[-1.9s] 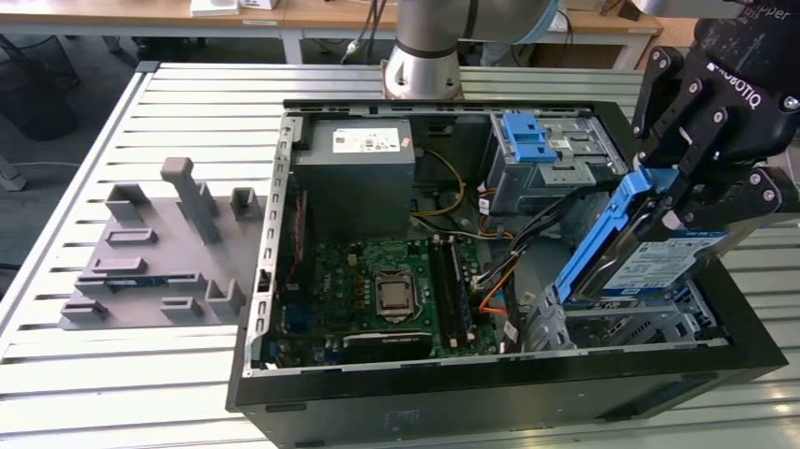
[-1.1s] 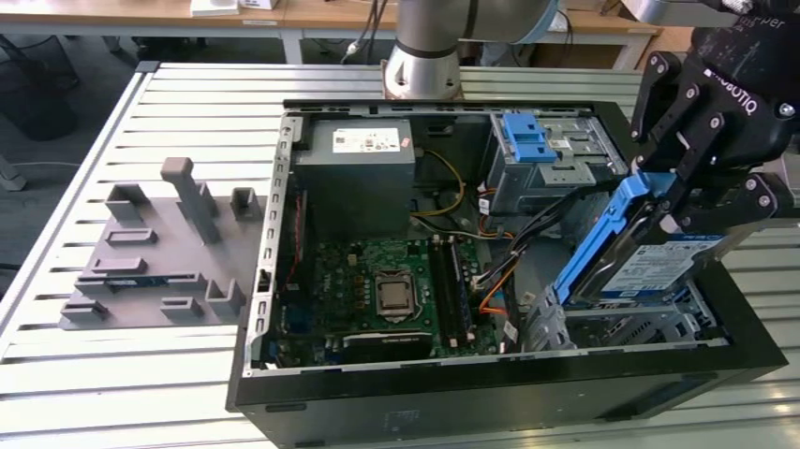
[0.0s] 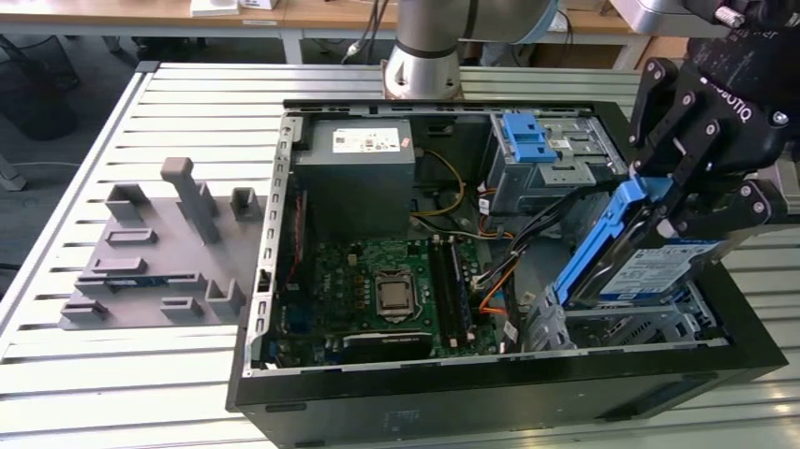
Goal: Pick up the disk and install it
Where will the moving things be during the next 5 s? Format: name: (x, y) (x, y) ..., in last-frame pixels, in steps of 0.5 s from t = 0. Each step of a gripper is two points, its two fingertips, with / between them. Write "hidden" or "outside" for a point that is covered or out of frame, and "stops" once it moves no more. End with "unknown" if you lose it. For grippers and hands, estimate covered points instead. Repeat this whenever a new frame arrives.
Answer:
hard disk in blue caddy: (650, 247) (649, 249) (648, 250) (647, 252) (646, 253) (645, 254) (644, 257) (642, 259) (640, 261) stops
gripper: (631, 211)/(645, 240) (630, 212)/(644, 241) (629, 214)/(643, 243) (627, 215)/(642, 244) (626, 217)/(640, 246) (624, 220)/(638, 249) (623, 222)/(636, 251) (621, 225)/(634, 253) (619, 227)/(632, 256) (617, 230)/(630, 258) (614, 234)/(627, 262)

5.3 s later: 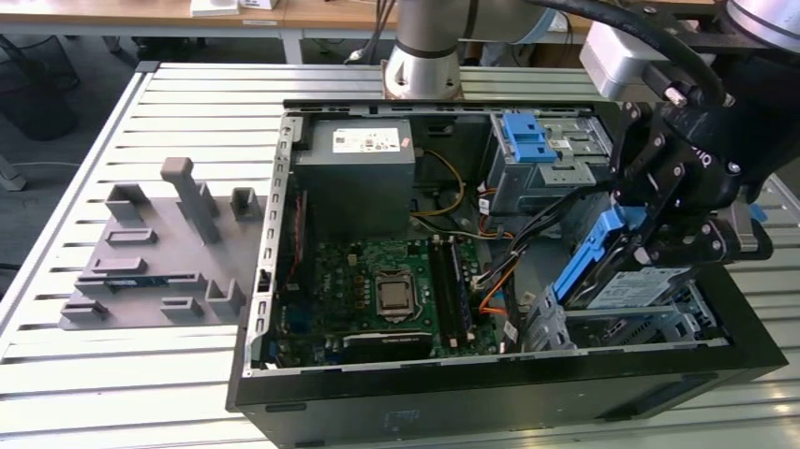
hard disk in blue caddy: (636, 268) (635, 270) (633, 272) (631, 274) (630, 276) (628, 278) (627, 280) (625, 282) stops
gripper: (613, 235)/(626, 264) (611, 238)/(623, 267) (609, 241)/(621, 269) (607, 244)/(619, 272) (605, 247)/(617, 275) (603, 250)/(614, 277) (601, 252)/(612, 280) (599, 255)/(610, 283) stops

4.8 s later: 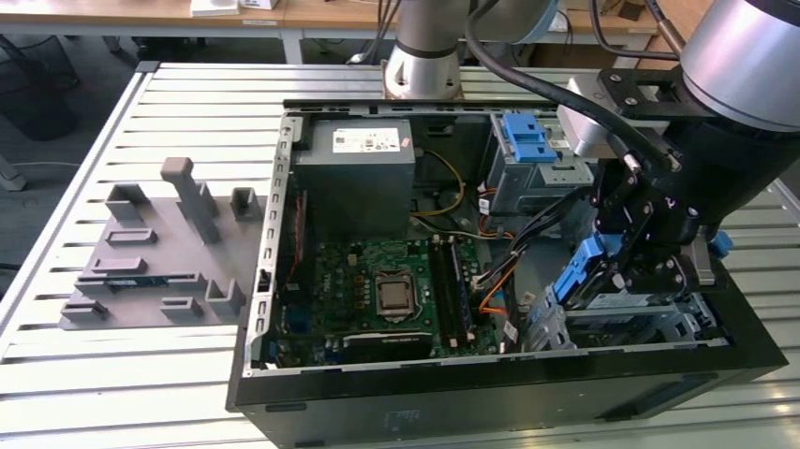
hard disk in blue caddy: (622, 284) (620, 287) (609, 298) (585, 322) stops
gripper: (596, 259)/(607, 287) (596, 259)/(607, 287) (595, 256)/(609, 290) (595, 256)/(608, 290) (599, 267)/(603, 279) (601, 273)/(601, 273) (601, 273)/(601, 273) (601, 273)/(601, 274) (601, 273)/(601, 274) (608, 273)/(608, 273) (618, 272)/(619, 273)

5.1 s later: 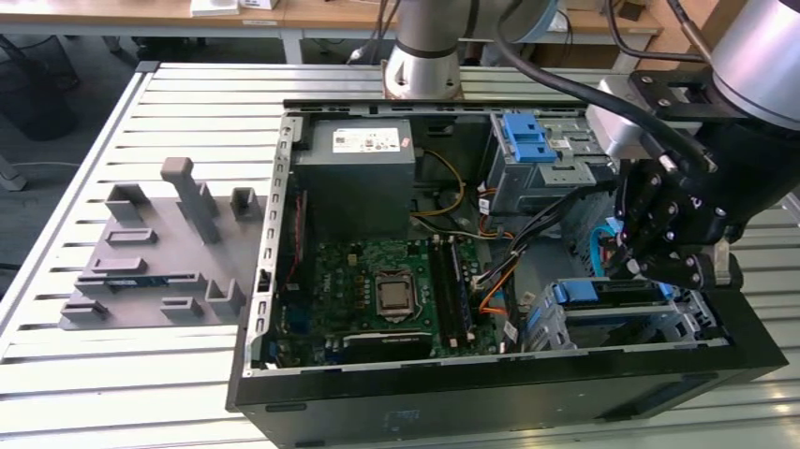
gripper: (621, 272)/(621, 273) (632, 271)/(633, 272) (642, 271)/(642, 272) (644, 271)/(644, 271) (645, 269)/(646, 269) (652, 266)/(652, 267) (653, 263)/(653, 263) (651, 257)/(652, 258) (651, 254)/(651, 255) stops

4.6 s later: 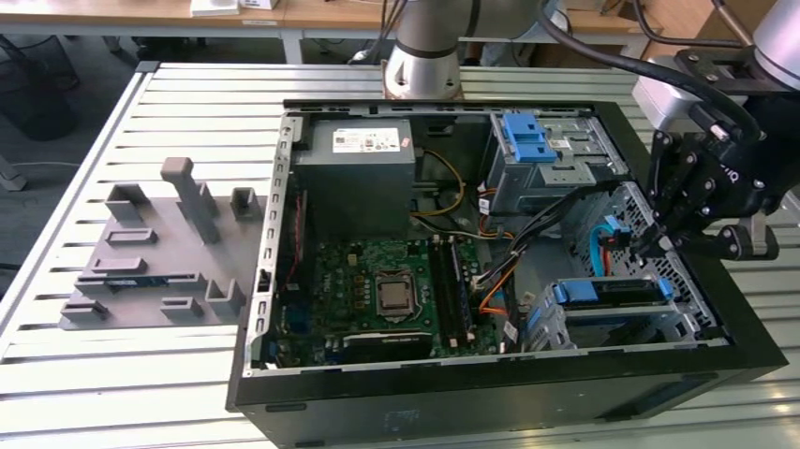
gripper: (650, 251)/(650, 252) (648, 248)/(649, 248) (646, 244)/(647, 245) (649, 244)/(649, 244) (650, 244)/(650, 244) (646, 236)/(650, 245) (642, 230)/(649, 243) stops

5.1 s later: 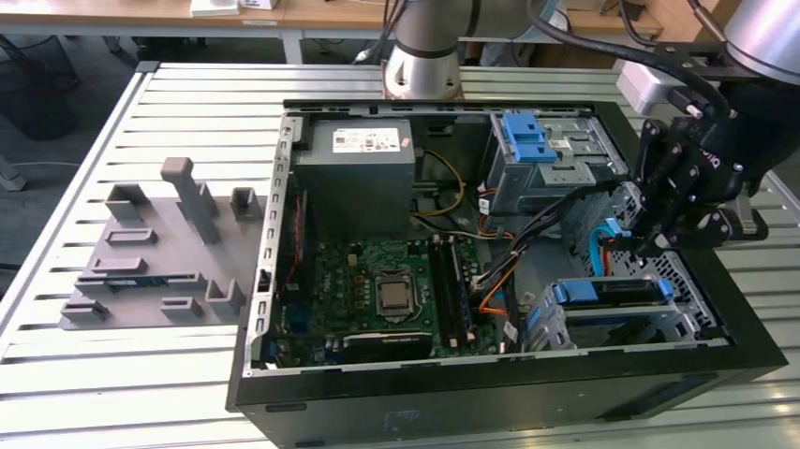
gripper: (638, 235)/(648, 253) (641, 241)/(644, 247) (640, 240)/(643, 246) (639, 241)/(642, 246) (640, 246)/(643, 251) (638, 250)/(641, 256) (638, 250)/(641, 256) (638, 253)/(641, 259) (637, 261)/(640, 267) (636, 264)/(639, 270) (636, 270)/(639, 276)

